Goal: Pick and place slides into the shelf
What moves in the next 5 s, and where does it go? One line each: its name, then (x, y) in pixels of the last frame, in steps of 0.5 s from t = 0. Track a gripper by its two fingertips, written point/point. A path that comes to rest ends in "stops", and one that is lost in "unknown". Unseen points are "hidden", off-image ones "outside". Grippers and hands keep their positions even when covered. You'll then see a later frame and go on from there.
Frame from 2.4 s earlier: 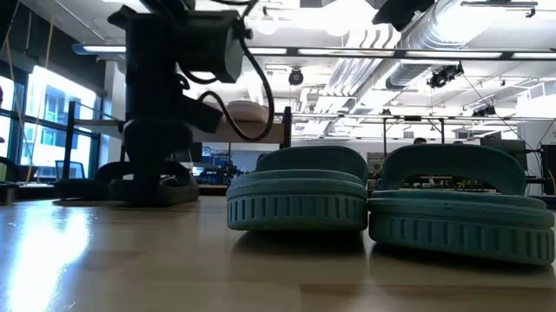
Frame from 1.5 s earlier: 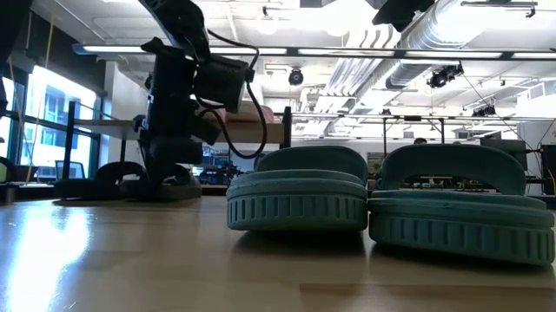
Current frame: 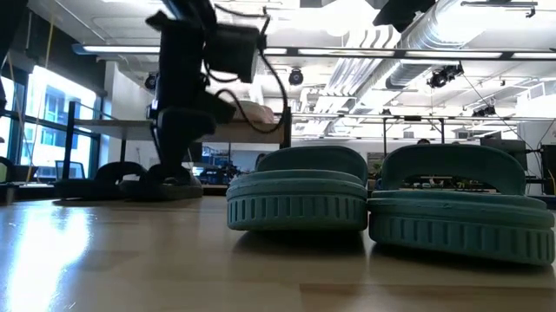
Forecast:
teal slide sandal: (299, 191) (299, 191) (299, 191) (299, 191) (299, 191) (298, 189) (298, 188) (295, 129) (292, 55) (265, 16) (163, 68)
robot's left gripper: (169, 174)/(173, 181) (213, 87)/(220, 87) outside outside (322, 117)/(323, 127) (318, 166)/(319, 182) (312, 166)/(315, 181) (302, 170)/(302, 172) (297, 42)/(297, 42) outside (170, 80)/(170, 80)
robot's right gripper: (373, 24)/(373, 24) (378, 29)/(378, 29) (394, 21)/(394, 21) (410, 12)/(410, 12) (413, 15)/(413, 15) (412, 17)/(412, 17) (412, 17)/(412, 17) (412, 17)/(412, 17) (412, 17)/(412, 17) (416, 14)/(416, 14) (410, 17)/(410, 17)

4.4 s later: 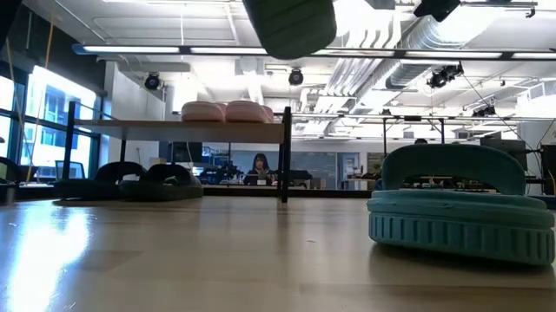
teal slide sandal: (289, 9) (167, 48) (148, 152) (189, 169) (193, 169) (196, 184) (197, 184) (197, 185) (197, 185) (199, 185) (203, 185)
robot's left gripper: outside (178, 62)/(178, 62) (171, 150)/(171, 150) (198, 161)/(198, 161) (203, 163)/(203, 163) (203, 163)/(203, 168) (201, 156)/(199, 165) (198, 112)/(196, 118) (181, 99)/(180, 97) (203, 199)/(203, 199) (201, 211)/(201, 211)
robot's right gripper: (415, 15)/(415, 15) (412, 16)/(412, 16) (407, 23)/(407, 23) (407, 24)/(407, 24) (408, 25)/(408, 25) (408, 25)/(408, 25) (408, 26)/(408, 26) (409, 27)/(409, 27) (414, 31)/(414, 31) stops

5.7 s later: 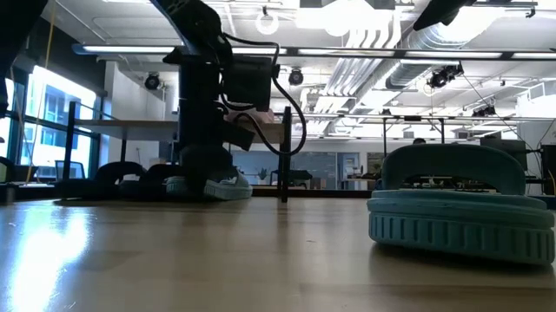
robot's left gripper: (198, 201)/(198, 201) (201, 202)/(201, 202) (206, 201)/(208, 205) (212, 181)/(217, 186) (229, 106)/(236, 100) outside outside (134, 0)/outside (135, 10)/(136, 6) outside outside
robot's right gripper: (414, 29)/(414, 29) (414, 29)/(414, 29) (414, 29)/(414, 29) (415, 30)/(415, 30) (416, 29)/(416, 29) (422, 29)/(422, 29) (422, 18)/(422, 18) (399, 3)/(399, 3) outside outside (392, 1)/(395, 9)

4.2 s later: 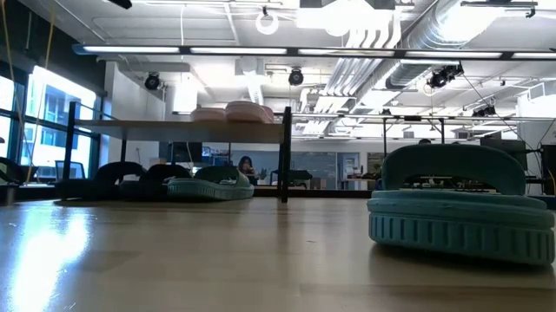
teal slide sandal: (460, 205) (460, 205) (460, 205) (460, 205) (460, 205) (460, 205) (466, 205) (472, 202) (459, 148) (351, 47) (263, 65)
robot's left gripper: (132, 7)/(133, 1) outside outside outside outside outside outside outside outside stops
robot's right gripper: outside outside (399, 24)/(403, 31) (442, 104)/(445, 103) (434, 115)/(441, 112) (466, 142)/(470, 134) (459, 164)/(463, 150) (462, 179)/(464, 170) (449, 165)/(449, 165) (339, 45)/(339, 45) outside

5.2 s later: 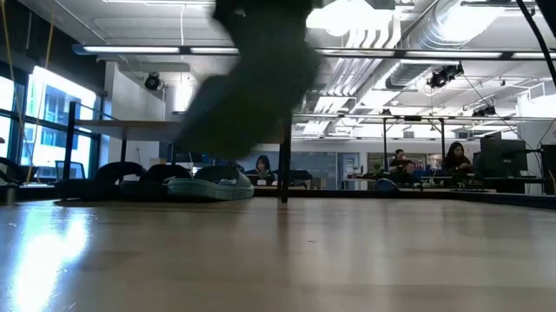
teal slide sandal: (248, 100) (254, 144) (248, 170) (247, 172) (247, 169) (242, 175) (238, 182) (237, 183) (237, 184) (242, 174) (233, 170)
robot's right gripper: (239, 99)/(239, 99) (269, 141)/(269, 141) (266, 158)/(266, 158) (271, 168)/(271, 168) (269, 168)/(269, 168) (268, 172)/(268, 172) (263, 180)/(270, 177) (270, 182)/(278, 178) (259, 179)/(268, 176) (257, 171)/(265, 170) (253, 160)/(262, 162)

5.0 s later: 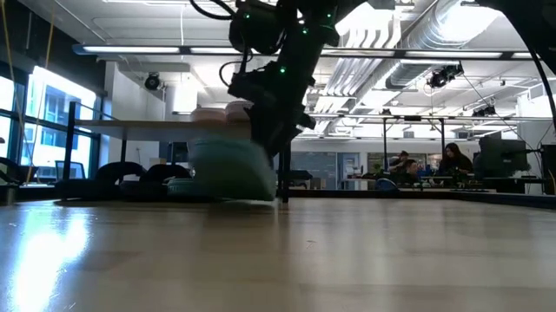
teal slide sandal: (233, 170) (236, 188) (236, 188) (236, 188) (236, 188) (242, 187) (249, 187) (257, 186) (263, 185) stops
robot's right gripper: (253, 160)/(262, 162) (251, 159)/(258, 163) (260, 99)/(266, 107) (291, 45)/(291, 46) (207, 189)/(207, 189) (216, 198)/(216, 198) (222, 197)/(222, 197) (232, 196)/(232, 196) (239, 193)/(239, 193) (232, 190)/(232, 190) (219, 181)/(219, 181)

